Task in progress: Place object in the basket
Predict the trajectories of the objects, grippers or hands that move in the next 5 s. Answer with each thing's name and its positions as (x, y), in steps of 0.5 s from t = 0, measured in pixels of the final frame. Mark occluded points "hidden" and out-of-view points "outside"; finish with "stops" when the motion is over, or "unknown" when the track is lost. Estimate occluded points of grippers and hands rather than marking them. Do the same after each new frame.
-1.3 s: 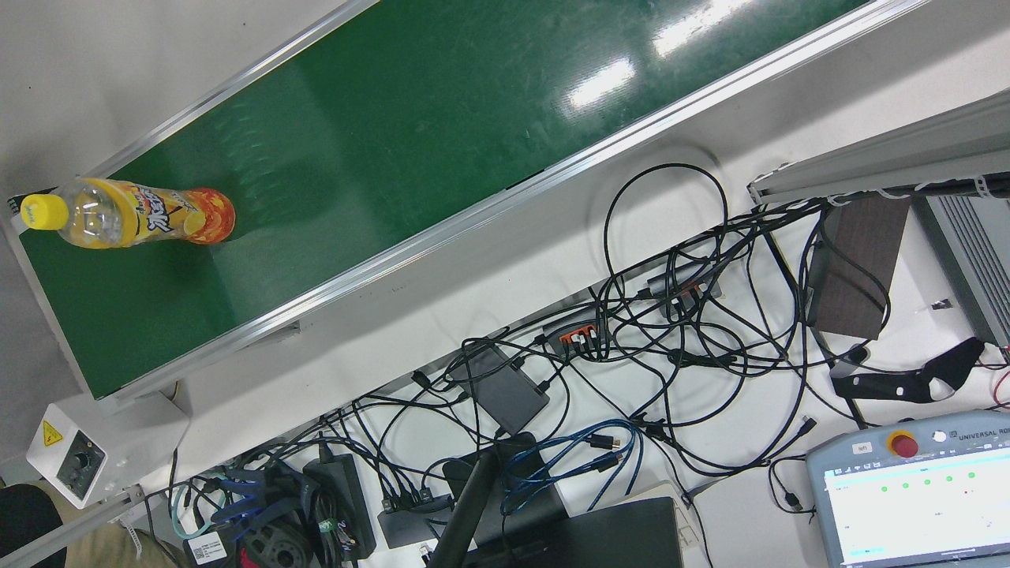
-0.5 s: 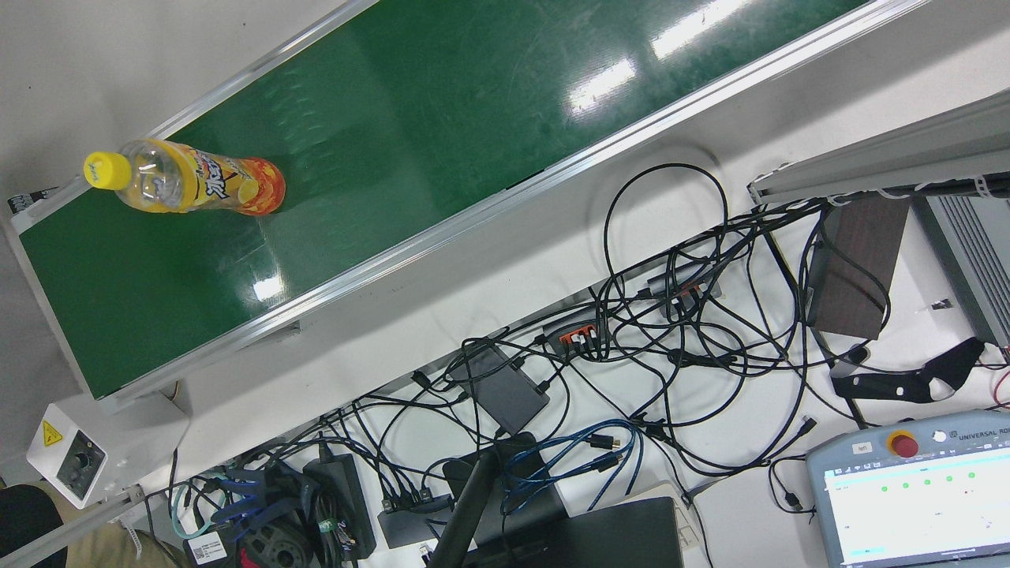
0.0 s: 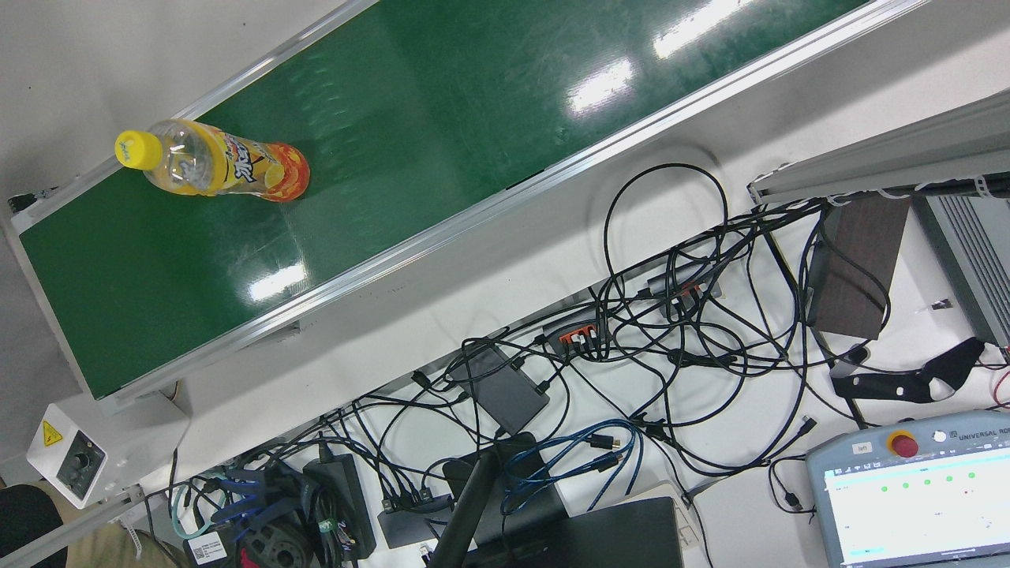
plastic bottle with yellow cap and label: (218, 163) (250, 142) (282, 121) (317, 99) (368, 69) (417, 44) (461, 35) (504, 25) (533, 19) hidden hidden

